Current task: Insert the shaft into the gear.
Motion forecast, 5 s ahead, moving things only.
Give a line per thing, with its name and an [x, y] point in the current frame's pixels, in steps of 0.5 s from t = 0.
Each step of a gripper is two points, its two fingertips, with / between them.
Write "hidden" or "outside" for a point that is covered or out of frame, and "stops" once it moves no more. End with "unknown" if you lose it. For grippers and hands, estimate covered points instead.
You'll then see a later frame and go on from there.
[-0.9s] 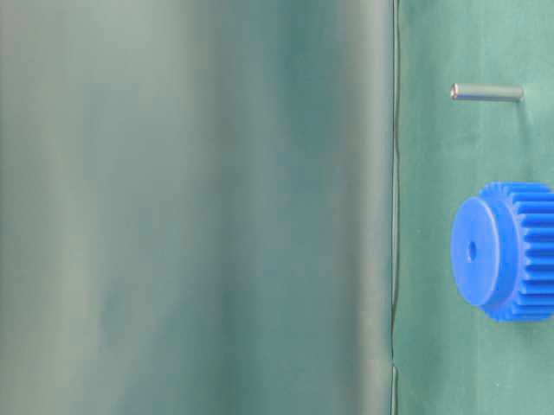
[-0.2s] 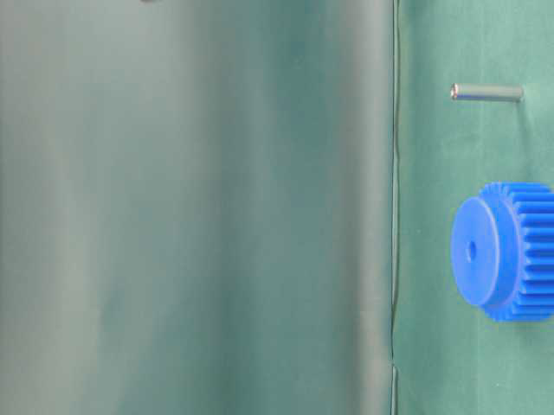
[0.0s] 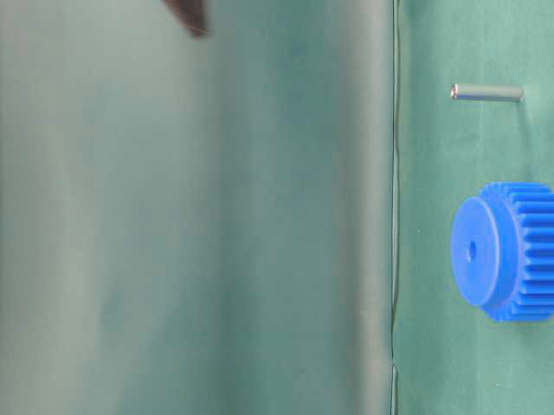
metal shaft: [487, 93] [487, 93] [487, 93] [487, 93] [469, 94] [384, 107] [361, 134] [391, 250] [390, 260] [448, 256] [492, 256]
black robot gripper: [203, 35]/[197, 34] [392, 84]/[367, 84] [468, 88]/[440, 87] [469, 101]/[453, 101] [449, 109]/[442, 110] [362, 120]/[357, 122] [341, 149]/[336, 152] [372, 267]/[366, 268] [372, 277]/[366, 278] [427, 275]/[421, 275] [469, 277]/[462, 276]

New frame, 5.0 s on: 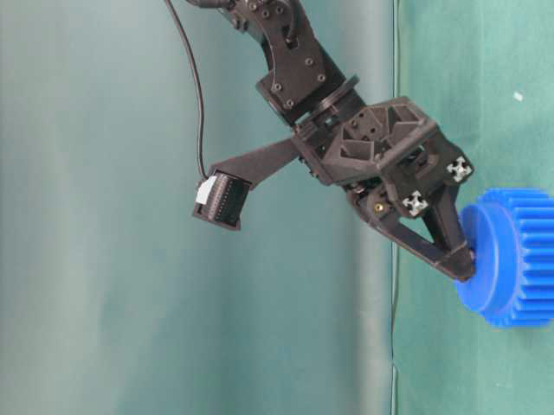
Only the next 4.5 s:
black robot gripper: [469, 278]/[462, 277] [472, 279]/[460, 276] [457, 277]/[429, 266] [329, 245]/[315, 240] [213, 115]/[209, 116] outside outside outside outside outside

